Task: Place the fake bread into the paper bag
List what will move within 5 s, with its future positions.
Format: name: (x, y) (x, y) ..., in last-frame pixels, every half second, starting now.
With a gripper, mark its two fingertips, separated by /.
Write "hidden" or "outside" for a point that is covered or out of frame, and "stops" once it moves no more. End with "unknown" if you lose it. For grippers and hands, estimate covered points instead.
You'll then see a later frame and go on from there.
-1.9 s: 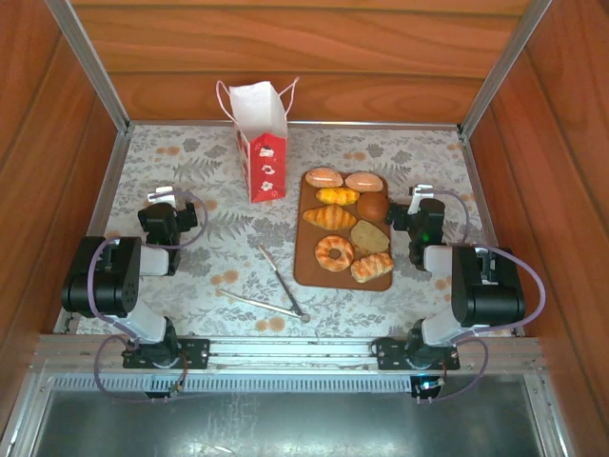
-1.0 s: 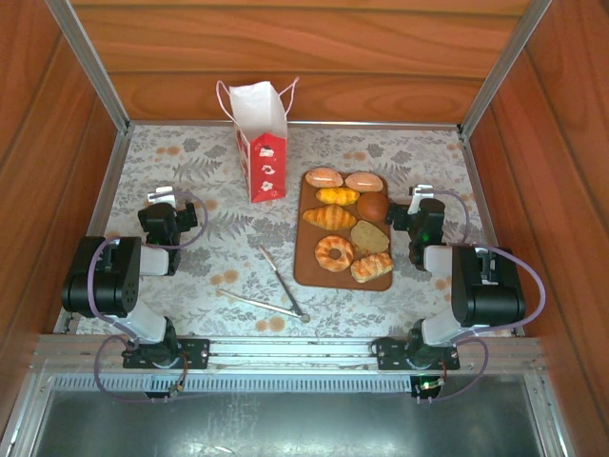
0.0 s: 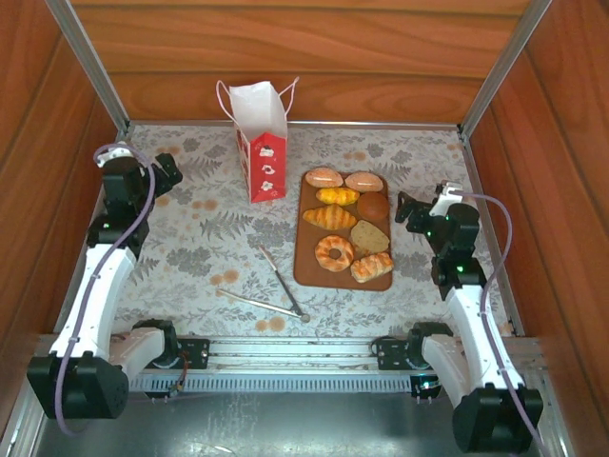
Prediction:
red and white paper bag: (261, 145) (261, 145) (261, 145) (256, 146) (221, 151) (205, 159) (196, 167) stops
metal tongs: (271, 293) (271, 293) (271, 293) (271, 293) (271, 293) (271, 293) (271, 293) (271, 293) (271, 288) (271, 282) (270, 275)
robot's left gripper: (139, 175)/(171, 157) (203, 148)/(235, 134) (227, 127)/(246, 119) (228, 125)/(228, 125) (191, 131)/(191, 131) (169, 150)/(170, 150) (166, 153)/(166, 153) stops
robot's right gripper: (400, 194)/(432, 201) (383, 202)/(409, 211) (384, 211)/(411, 220) (370, 217)/(398, 221) (316, 246)/(342, 231) (274, 297)/(295, 269) (277, 317)/(294, 286) (275, 315)/(292, 285) (275, 312)/(292, 285) (274, 307)/(290, 285) (276, 290)/(291, 273)

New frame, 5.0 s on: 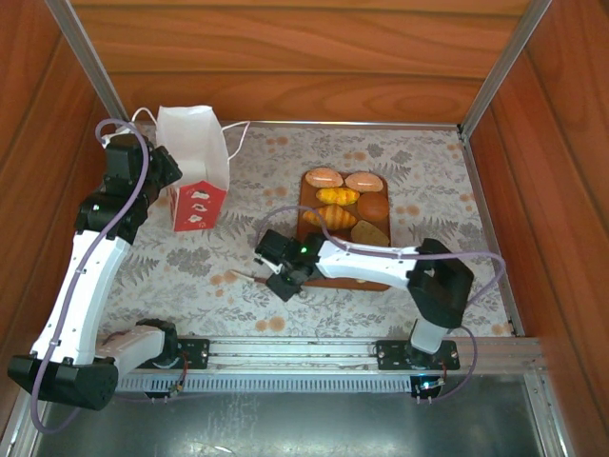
red and white paper bag: (195, 169) (206, 170) (223, 177) (248, 192) (245, 200) (245, 202) (245, 201) (245, 202) (250, 198) (254, 196) (258, 196)
metal tongs: (270, 275) (311, 241) (341, 215) (353, 201) (337, 185) (337, 186) (338, 183) (341, 176) (354, 158) (344, 150) (314, 154)
sprinkled oval bread roll: (324, 178) (324, 178) (324, 178) (324, 178) (324, 178) (324, 178) (324, 178) (326, 169) (334, 138) (319, 124) (284, 131)
robot's left gripper: (163, 157)/(163, 156) (169, 160)/(169, 159) (194, 163)/(194, 163) (219, 175)/(219, 175) (219, 183)/(220, 183) (219, 185)/(219, 184) (219, 184)/(219, 184) (219, 184)/(219, 184) (222, 181)/(223, 181) (234, 177)/(234, 177) (239, 178)/(239, 177)
robot's right gripper: (276, 290)/(291, 273) (302, 248)/(321, 235) (354, 230)/(376, 220) (362, 215)/(380, 199) (347, 194)/(361, 177) (346, 193)/(358, 177) (346, 192)/(356, 178) (349, 188)/(356, 179) (362, 170)/(372, 163) (366, 155)/(377, 148) (306, 163)/(315, 153)

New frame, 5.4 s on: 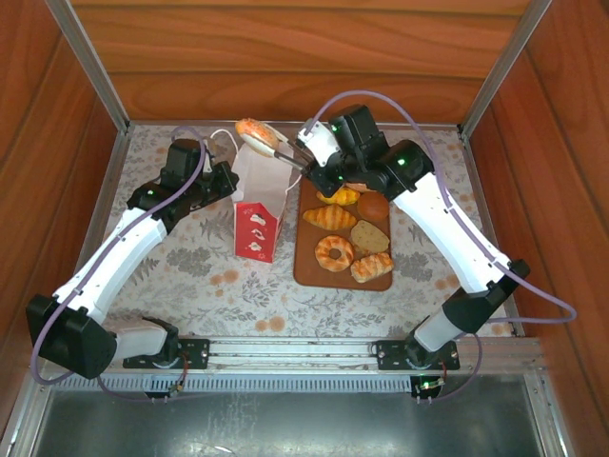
metal tongs: (290, 157) (296, 153) (301, 149) (306, 145) (349, 159) (392, 172) (397, 181) (393, 185) (387, 185) stops
robot's left gripper: (238, 177)/(238, 177) (235, 177)/(235, 177) (235, 177)/(235, 177) (231, 178)/(231, 177) (224, 180)/(230, 177) (208, 179)/(233, 169) (194, 176)/(223, 164) (193, 177)/(222, 166) stops
robot's right gripper: (304, 174)/(312, 165) (309, 191)/(317, 183) (306, 189)/(317, 176) (316, 161)/(329, 152) (373, 150)/(388, 146) (401, 188)/(415, 187) (398, 203)/(412, 198) (403, 199)/(416, 188) (403, 196)/(412, 184) (396, 199)/(405, 188) (396, 197)/(405, 187)

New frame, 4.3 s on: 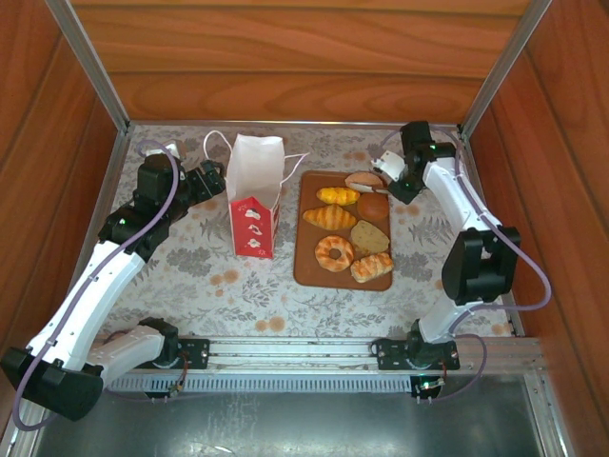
metal tongs: (383, 186) (384, 185) (384, 184) (386, 178) (376, 159) (342, 137) (298, 151) (283, 176) (288, 195) (289, 191) (288, 183)
oval bread roll: (364, 182) (365, 181) (366, 181) (369, 171) (354, 142) (310, 105) (262, 121) (249, 156) (258, 180) hidden hidden
robot's left gripper: (192, 178)/(221, 166) (192, 179)/(222, 167) (192, 181)/(221, 169) (189, 181)/(219, 169) (189, 176)/(215, 165) (208, 179)/(230, 168) (218, 179)/(231, 171) (222, 179)/(229, 175) (224, 177)/(227, 175) stops
robot's right gripper: (397, 196)/(406, 185) (396, 196)/(405, 186) (397, 199)/(405, 189) (402, 192)/(408, 184) (402, 169)/(411, 162) (360, 155)/(369, 149) (307, 175)/(315, 169) (297, 199)/(304, 194) (303, 218)/(311, 213) (307, 218)/(315, 212) (305, 217)/(316, 209)

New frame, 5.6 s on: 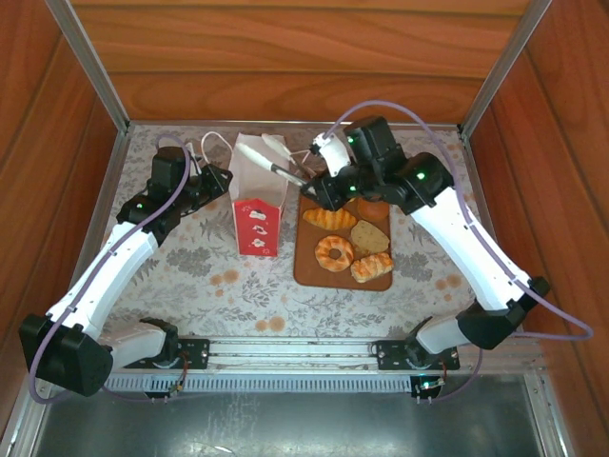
metal tongs: (287, 173) (321, 181) (355, 189) (388, 196) (381, 194) (376, 196) (369, 197) (364, 195) (366, 179) (347, 166) (327, 159)
yellow ridged bread: hidden hidden hidden (336, 196) (336, 196) (336, 196) (335, 196) (335, 187) (336, 151) (309, 126) (284, 112)
robot's left gripper: (227, 176)/(231, 174) (219, 177)/(233, 170) (198, 181)/(222, 170) (190, 183)/(216, 171) (188, 184)/(215, 171) (188, 186)/(215, 173) (188, 186)/(215, 173) (189, 183)/(216, 171) (192, 173)/(216, 160) (213, 175)/(228, 165) (223, 170)/(230, 165)
robot's right gripper: (303, 192)/(315, 183) (366, 153)/(381, 147) (406, 185)/(421, 180) (405, 208)/(414, 195) (400, 203)/(404, 188) (395, 204)/(398, 190) (383, 206)/(385, 193) (382, 202)/(384, 193) (389, 186)/(396, 178) (379, 179)/(388, 173) (334, 182)/(342, 176)

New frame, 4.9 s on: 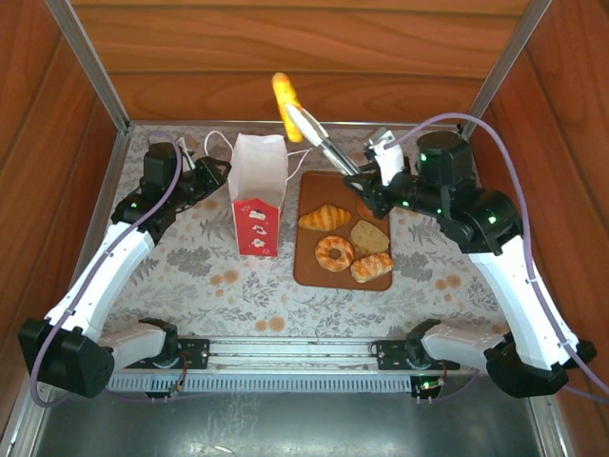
metal tongs: (332, 155) (307, 172) (283, 189) (282, 191) (283, 174) (329, 130) (368, 153) (383, 181) (391, 196) (390, 202) (388, 207)
yellow ridged bread: (287, 107) (271, 133) (255, 159) (257, 203) stops
robot's left gripper: (222, 170)/(230, 165) (226, 170)/(228, 169) (226, 171)/(227, 170) (226, 171)/(228, 170) (215, 174)/(231, 164) (199, 172)/(225, 158) (191, 174)/(218, 159) (192, 177)/(219, 160) (201, 186)/(225, 171) (215, 196)/(239, 182) (216, 197)/(240, 182)
robot's right gripper: (345, 181)/(353, 174) (301, 191)/(309, 187) (289, 210)/(297, 208) (288, 211)/(302, 208) (290, 194)/(303, 190) (324, 150)/(337, 148) (374, 182)/(388, 182) (383, 203)/(397, 202) (394, 217)/(409, 214) (397, 226)/(413, 222) (391, 226)/(407, 222)

